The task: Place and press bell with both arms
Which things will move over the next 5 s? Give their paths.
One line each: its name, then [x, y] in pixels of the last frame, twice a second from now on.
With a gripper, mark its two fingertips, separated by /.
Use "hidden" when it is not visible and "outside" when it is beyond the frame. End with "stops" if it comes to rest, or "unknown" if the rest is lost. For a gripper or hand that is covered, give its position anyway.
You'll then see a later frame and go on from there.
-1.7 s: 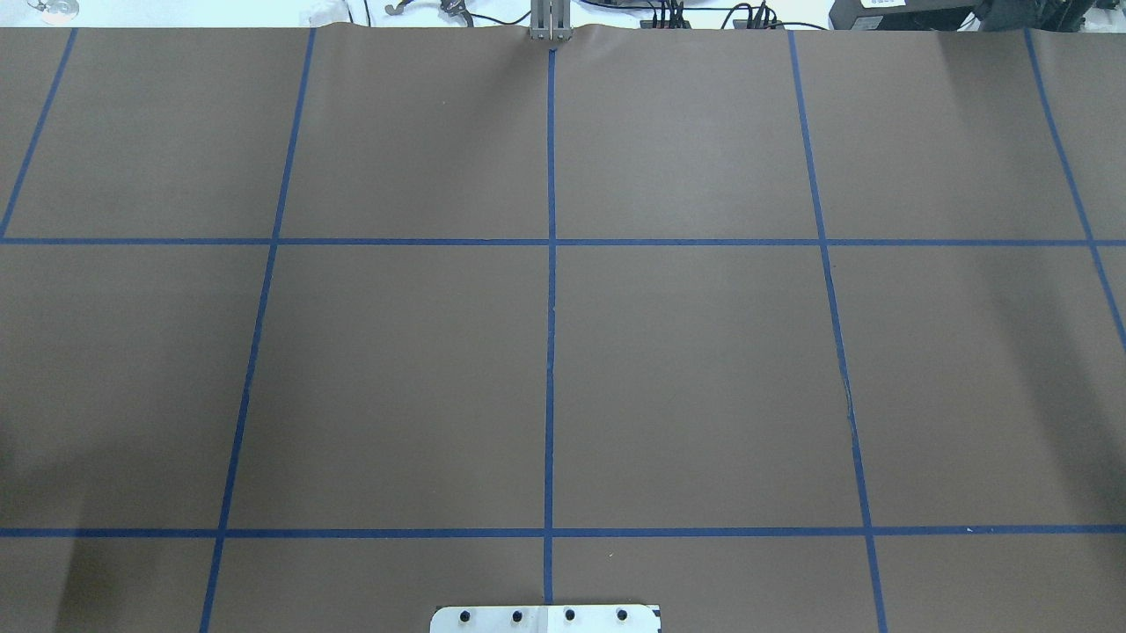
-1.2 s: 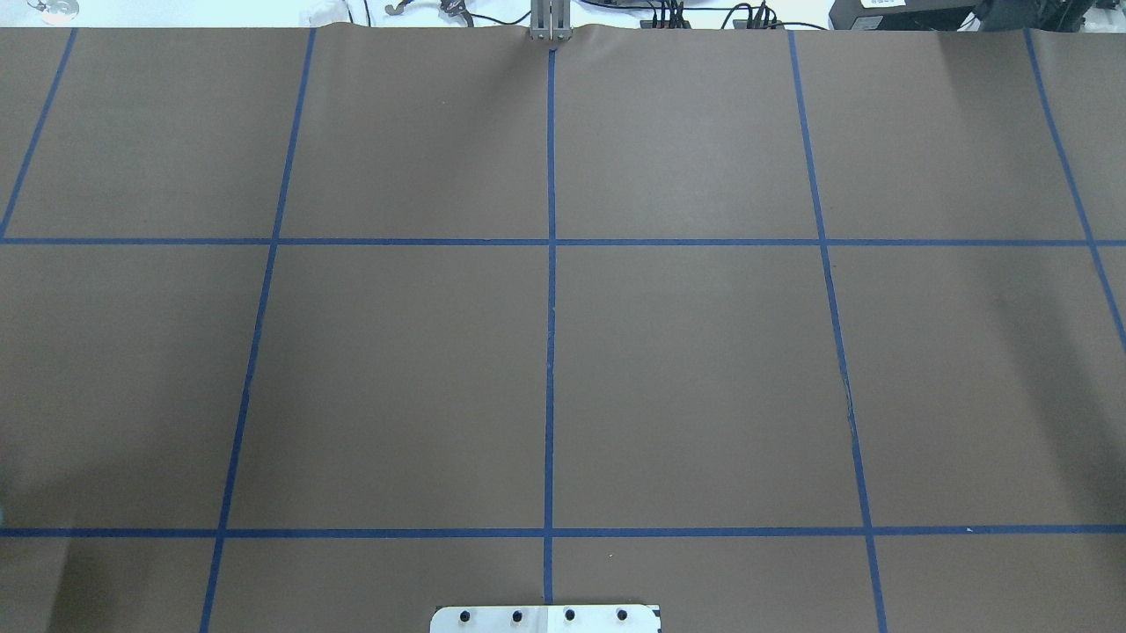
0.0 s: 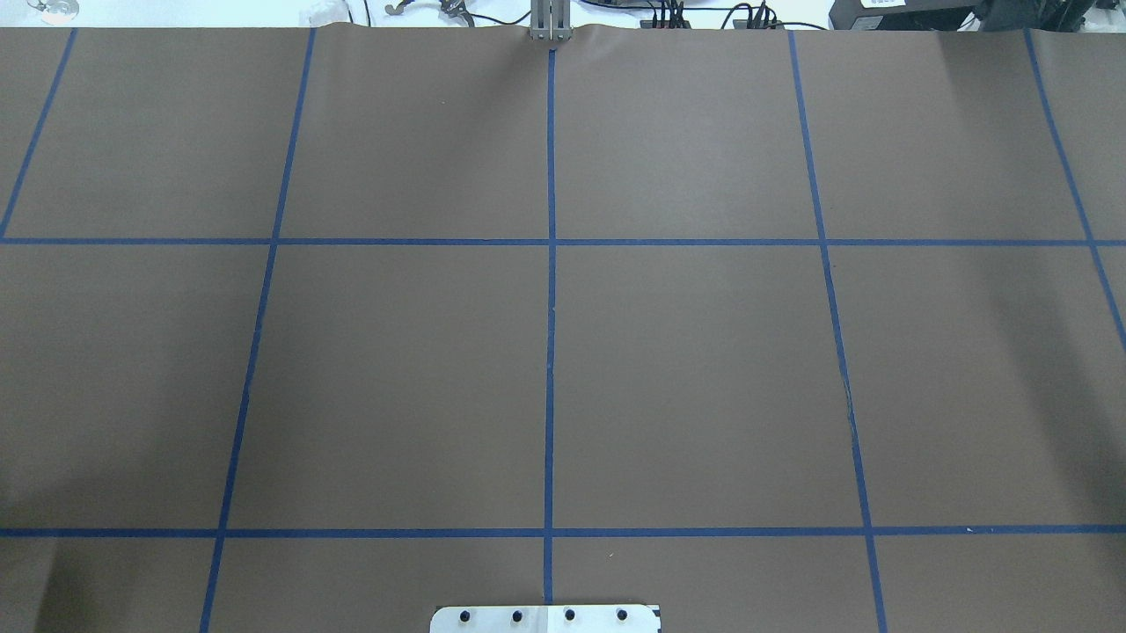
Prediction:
robot's left gripper: outside outside outside outside outside outside outside outside outside/[41, 258] [202, 168]/[257, 153] [333, 144]/[381, 136]

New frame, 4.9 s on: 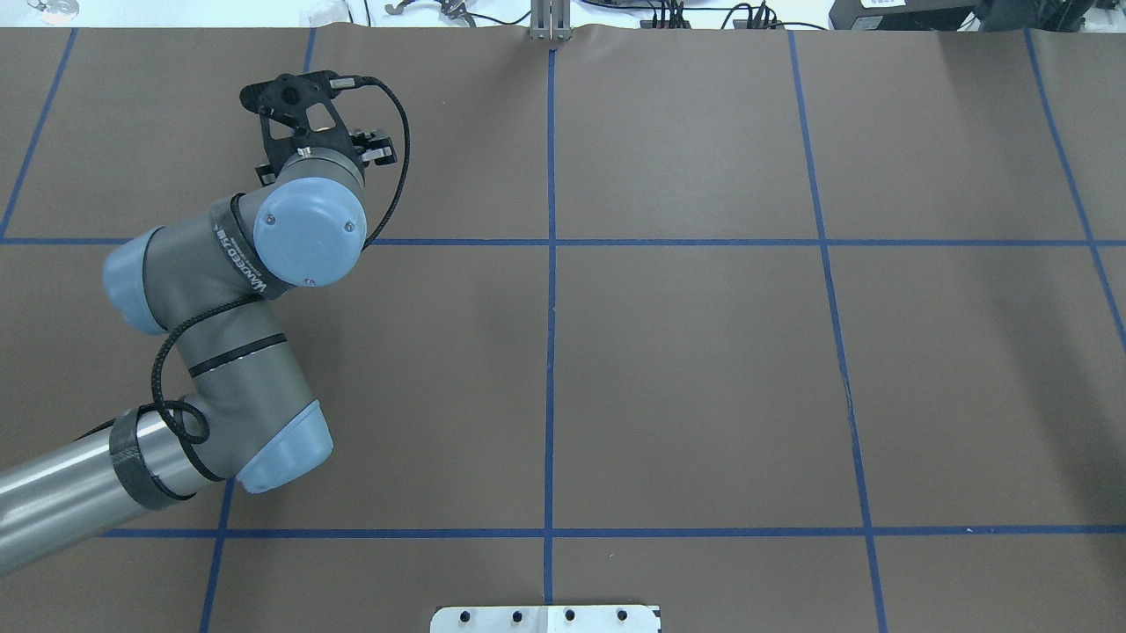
blue call bell: hidden [431, 158] hidden hidden hidden hidden hidden hidden [584, 283] stops
robot's left gripper: [310, 148]/[358, 138] [399, 146]/[446, 147] [495, 186]/[538, 193] [534, 210]/[575, 217] [549, 235]/[589, 243] [567, 247]/[607, 255] [568, 255]/[608, 264] [561, 258]/[619, 270] [563, 213]/[624, 228] [484, 124]/[546, 143] [341, 90]/[402, 112]
robot's right gripper: outside outside outside outside outside outside outside outside outside outside [959, 150]/[1034, 154]

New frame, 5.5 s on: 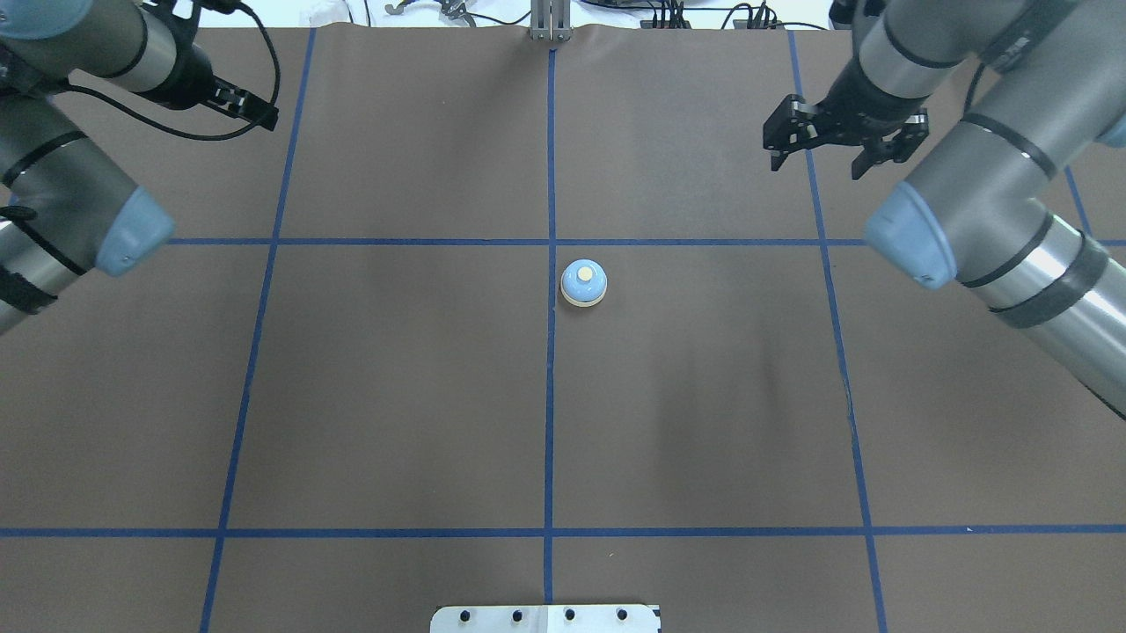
robot's left gripper: [212, 98]/[273, 124] [114, 113]/[174, 143] [87, 118]/[146, 150] [86, 118]/[145, 151] [88, 119]/[147, 152] [89, 120]/[148, 153] [89, 121]/[148, 154] [89, 121]/[147, 154] [83, 124]/[142, 157] outside/[48, 149] outside
robot's right gripper: [775, 167]/[849, 174] [644, 190]/[708, 202] [573, 203]/[622, 215] [586, 235]/[587, 236] [585, 255]/[585, 255] [589, 263]/[589, 263] [590, 267]/[590, 267] [585, 247]/[585, 247] [603, 210]/[631, 217] [744, 195]/[814, 201] [989, 202]/[1063, 194]

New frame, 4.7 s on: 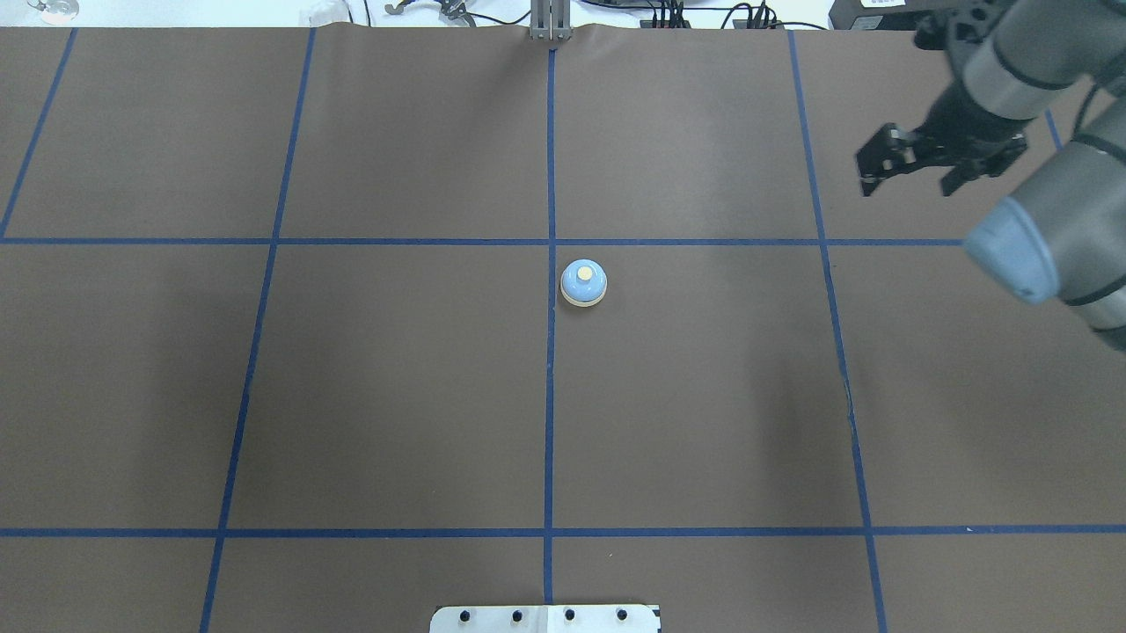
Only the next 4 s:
robot's right gripper: [857, 192]/[930, 192] [1105, 222]/outside outside outside outside outside stops

